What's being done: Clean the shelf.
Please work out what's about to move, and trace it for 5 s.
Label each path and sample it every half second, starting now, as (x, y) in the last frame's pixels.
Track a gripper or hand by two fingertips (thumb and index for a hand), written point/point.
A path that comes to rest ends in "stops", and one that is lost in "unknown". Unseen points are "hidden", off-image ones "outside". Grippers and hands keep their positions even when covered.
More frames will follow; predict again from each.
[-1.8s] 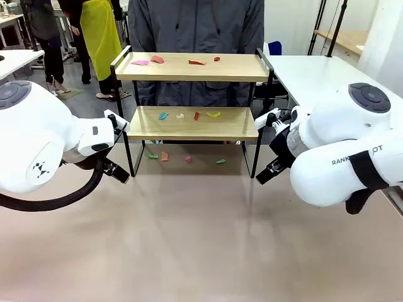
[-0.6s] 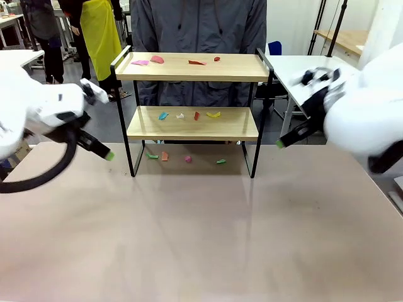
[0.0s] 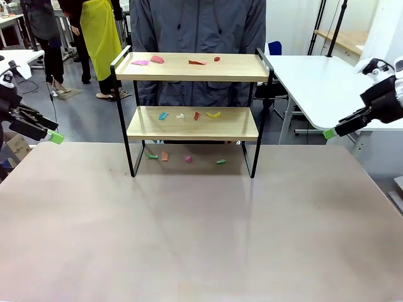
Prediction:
turquoise microfiber duster: hidden hidden hidden hidden hidden hidden (139, 96) (117, 88) (104, 83) stops
hand on the left: outside outside outside outside outside outside (132, 106)/(127, 111) (107, 94)/(101, 100) (91, 87)/(85, 93) stops
robot's left gripper: (61, 140)/(57, 127) (64, 139)/(59, 125) (52, 130)/(50, 115) (49, 120)/(49, 106) (51, 120)/(54, 106) (51, 121)/(54, 107) (51, 121)/(54, 108) (51, 121)/(54, 108) (51, 121)/(54, 108) (51, 121)/(54, 108) (48, 118)/(50, 105)
robot's right gripper: (340, 124)/(325, 134) (344, 120)/(328, 128) (368, 104)/(357, 110) (368, 111)/(365, 115) (371, 108)/(371, 111) stops

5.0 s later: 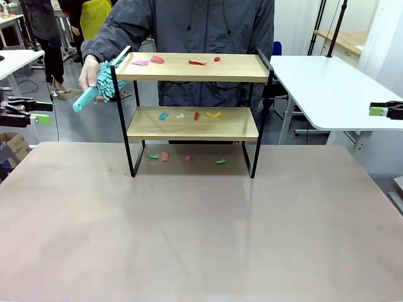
turquoise microfiber duster: (106, 82) (101, 77) (97, 76) (94, 75) (94, 75) (96, 75) (97, 75) (98, 75) (97, 79) (97, 88) (98, 93)
hand on the left: (93, 86)/(87, 93) (86, 82)/(80, 88) (82, 81)/(75, 87) (79, 80)/(72, 86) (79, 81)/(72, 87) (80, 81)/(73, 87) (82, 82)/(74, 88) (83, 82)/(76, 88) (77, 78)/(76, 86) (107, 102)/(107, 109) outside
robot's left gripper: (48, 118)/(50, 105) (26, 73)/(13, 65) (33, 59)/(7, 54) (50, 70)/(18, 65) (66, 74)/(32, 69) (84, 94)/(51, 90) (73, 103)/(71, 103) stops

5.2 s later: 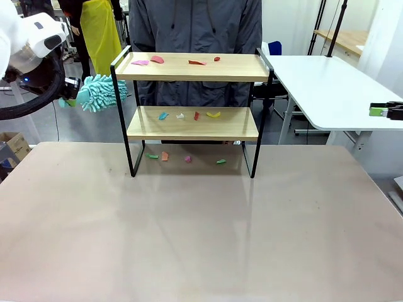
turquoise microfiber duster: (98, 93) (98, 94) (74, 89) (55, 111) (48, 148) (67, 169) stops
hand on the right: outside outside outside outside outside outside (215, 108)/(219, 116) (212, 92)/(213, 100) (208, 66)/(204, 72) (205, 51)/(199, 55) (205, 51)/(199, 55)
robot's left gripper: (73, 103)/(68, 102) (73, 103)/(68, 102) (33, 93)/(28, 92) outside outside outside stops

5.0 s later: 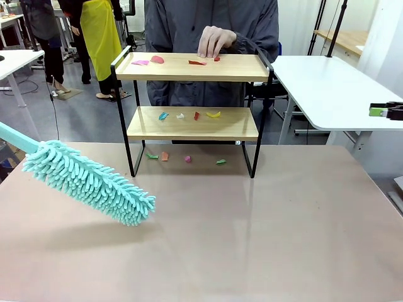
turquoise microfiber duster: (67, 171) (115, 126) (172, 64) (201, 32) (228, 8) (244, 16) (244, 21) (245, 31) (243, 46) (244, 53) (247, 54)
hand on the right: (205, 51)/(199, 55) (206, 47)/(200, 49) (206, 42)/(200, 40) outside outside outside outside outside outside outside outside
robot's left gripper: outside (4, 90)/(9, 86) (73, 5)/(73, 4) outside outside (208, 16)/(201, 14) (227, 24)/(220, 22) (235, 38)/(227, 37) (237, 54)/(230, 54) (245, 71)/(239, 71) (248, 77)/(241, 78)

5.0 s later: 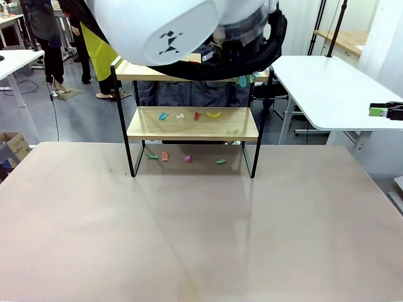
turquoise microfiber duster: (247, 54) (205, 52) (166, 47) (128, 43) (116, 41) (164, 14) (175, 57) (157, 116) (129, 172) (115, 181) (115, 181)
robot's left gripper: (248, 77)/(241, 78) (208, 76)/(201, 76) (144, 76)/(137, 76) (100, 56)/(93, 54) (112, 49)/(104, 48) (129, 15)/(123, 17) (103, 56)/(99, 56) (69, 101)/(67, 99) (40, 151)/(41, 146) (31, 155)/(31, 150) (31, 155)/(32, 150)

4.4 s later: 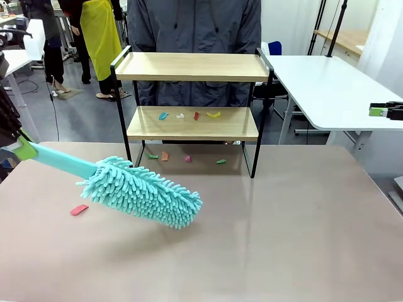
turquoise microfiber duster: (115, 181) (115, 181) (115, 181) (115, 181) (115, 181) (115, 181) (136, 177) (171, 171) (201, 166) (212, 168) (223, 169)
hand on the left: outside outside outside (172, 117)/(168, 126) (177, 135)/(173, 144) (180, 143)/(174, 151) outside outside outside outside outside
robot's left gripper: (30, 155)/(31, 150) (31, 155)/(32, 150) (31, 155)/(32, 150) (31, 155)/(32, 150) (31, 155)/(32, 150) (31, 155)/(32, 150) (37, 157)/(38, 152) (109, 158)/(106, 155) (150, 167)/(144, 164) (153, 167)/(148, 165) (199, 174)/(192, 172)

